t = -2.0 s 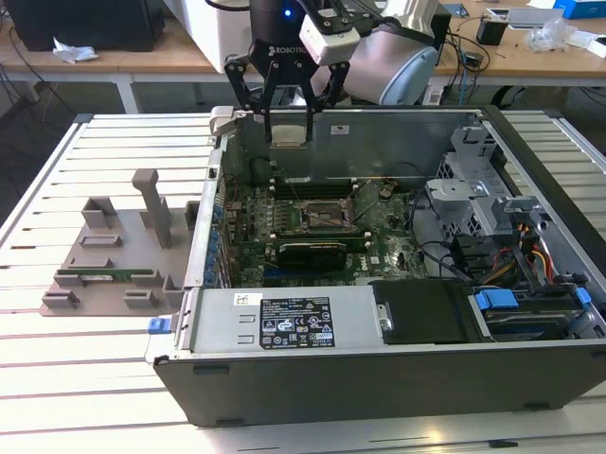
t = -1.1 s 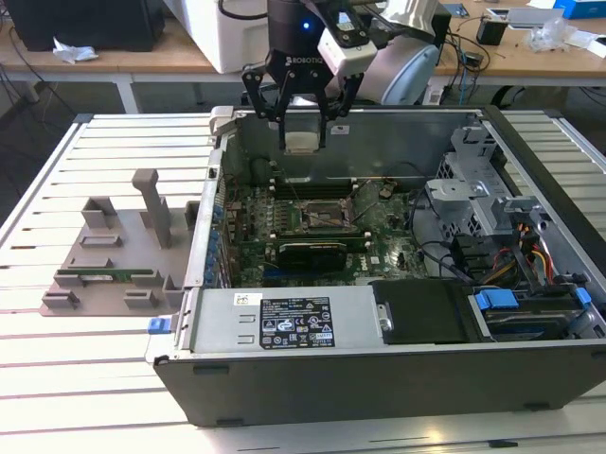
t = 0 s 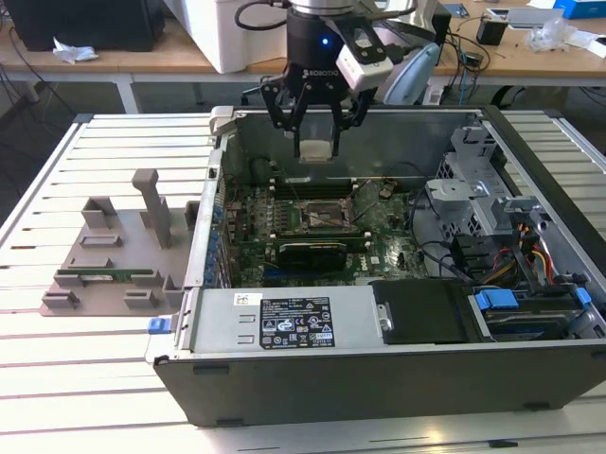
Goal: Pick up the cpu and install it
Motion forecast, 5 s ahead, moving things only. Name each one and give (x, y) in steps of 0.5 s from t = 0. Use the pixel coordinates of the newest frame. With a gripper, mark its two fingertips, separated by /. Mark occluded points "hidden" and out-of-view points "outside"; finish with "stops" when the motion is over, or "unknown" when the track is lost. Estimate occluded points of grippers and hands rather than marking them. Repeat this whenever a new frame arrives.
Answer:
square silver CPU: (315, 151) (321, 157) (325, 163) (326, 168) (329, 174) (332, 179) (333, 183) stops
gripper: (332, 154)/(299, 155) (338, 160)/(306, 160) (340, 165)/(309, 166) (341, 170)/(310, 170) (343, 175)/(312, 176) (346, 182)/(316, 182) (347, 186)/(318, 186) stops

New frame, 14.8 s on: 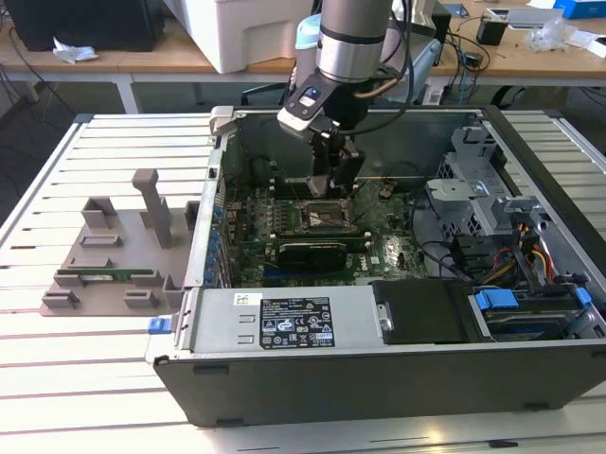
square silver CPU: (324, 186) (324, 186) (324, 186) (324, 186) (324, 186) (324, 186) (324, 188) (324, 192) (325, 195) (324, 198) (324, 202)
gripper: (329, 196)/(319, 178) (328, 197)/(320, 178) (327, 196)/(320, 178) (326, 196)/(321, 178) (325, 196)/(321, 177) (324, 196)/(322, 177) (324, 196)/(322, 178) (326, 201)/(322, 182) (326, 207)/(321, 188) (325, 211)/(321, 192) (325, 214)/(321, 195)

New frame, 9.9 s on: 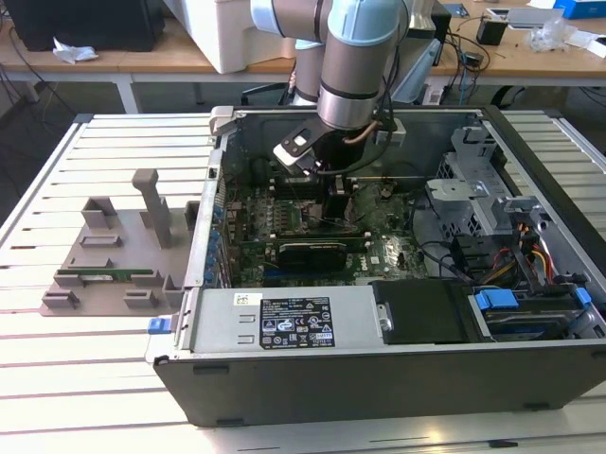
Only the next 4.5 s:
gripper: (325, 227)/(321, 205) (325, 226)/(321, 205) (326, 214)/(322, 196) (325, 198)/(324, 193) (326, 183)/(326, 183) (327, 174)/(327, 174) (327, 174)/(327, 174) (336, 174)/(336, 173) (360, 174)/(360, 174) (389, 181)/(389, 180)

